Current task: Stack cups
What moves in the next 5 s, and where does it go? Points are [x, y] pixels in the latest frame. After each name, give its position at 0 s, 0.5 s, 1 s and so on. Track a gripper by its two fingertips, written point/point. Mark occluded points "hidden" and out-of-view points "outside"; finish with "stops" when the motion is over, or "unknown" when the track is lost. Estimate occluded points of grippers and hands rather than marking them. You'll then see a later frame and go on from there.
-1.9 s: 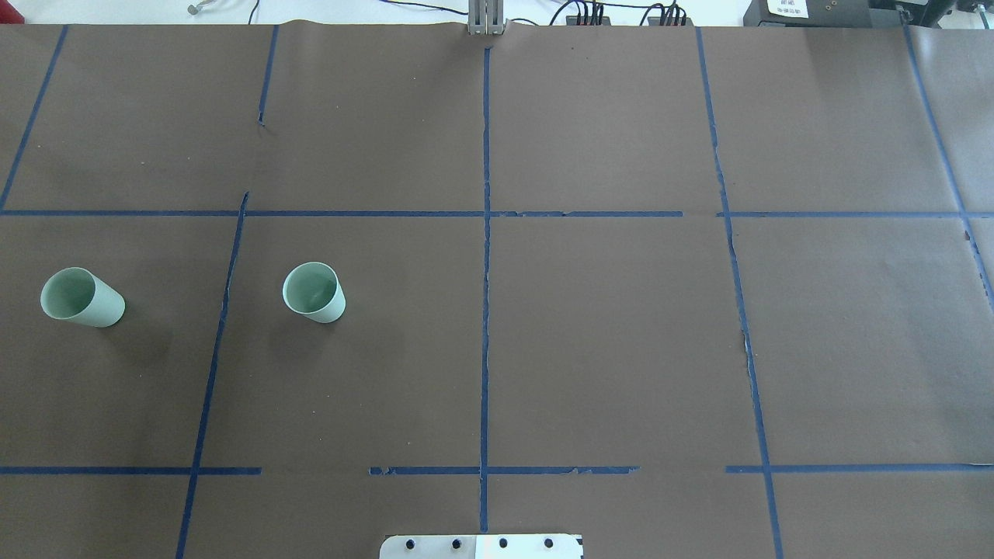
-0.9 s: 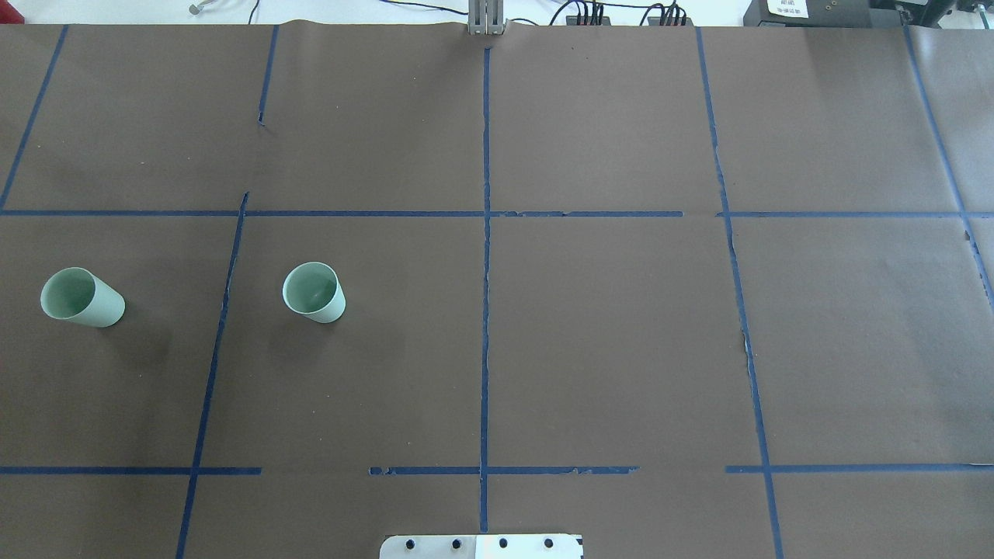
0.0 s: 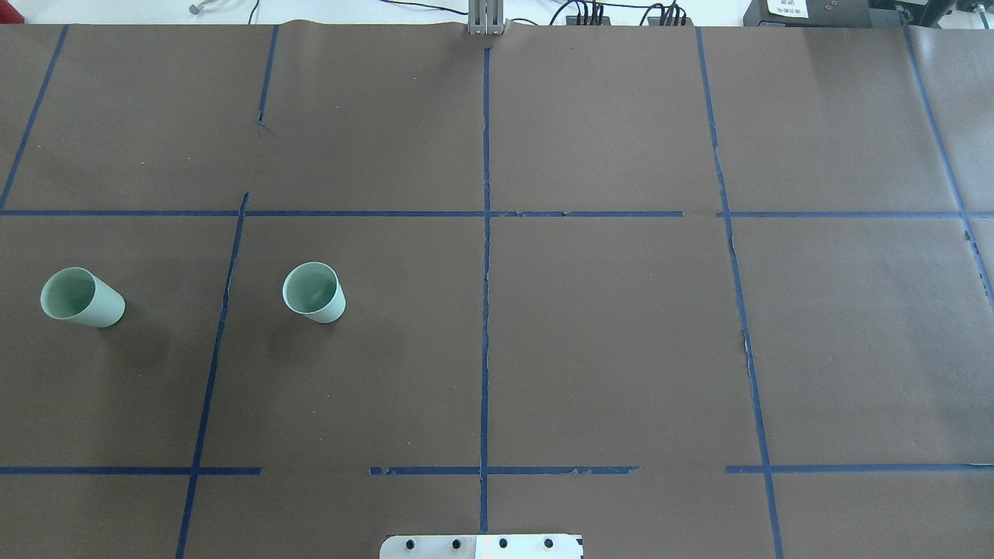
pale green cup: [82, 297] [82, 297] [82, 297] [82, 297] [83, 297] [84, 298] [83, 274] [81, 236] [190, 225] [279, 254] [291, 259]
robot's left gripper: outside outside/[7, 249] outside/[42, 271] [6, 294]/[64, 288] [29, 306]/[82, 303] [57, 306]/[67, 306] [44, 285]/[46, 285] [39, 248]/[41, 248] [163, 236]/[166, 236] [262, 270]/[264, 269] [271, 269]/[272, 269]

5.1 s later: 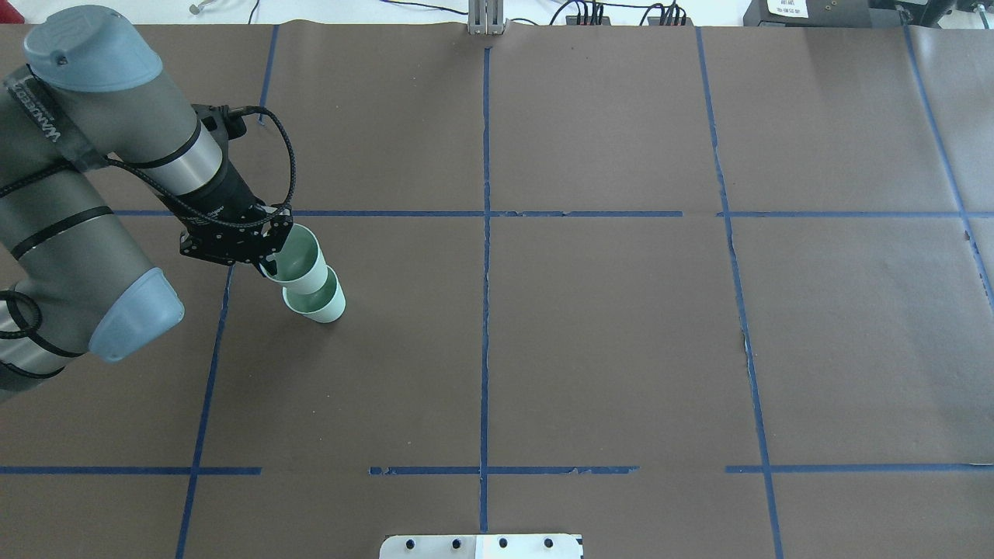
pale green cup: [292, 259] [292, 263] [302, 274] [311, 289] stops
robot's left gripper: [270, 270]/[272, 269] [268, 273]/[269, 272] [271, 279]/[274, 278] [239, 279]/[300, 264] [189, 216]/[257, 207] [40, 142]/[114, 148] outside outside outside stops

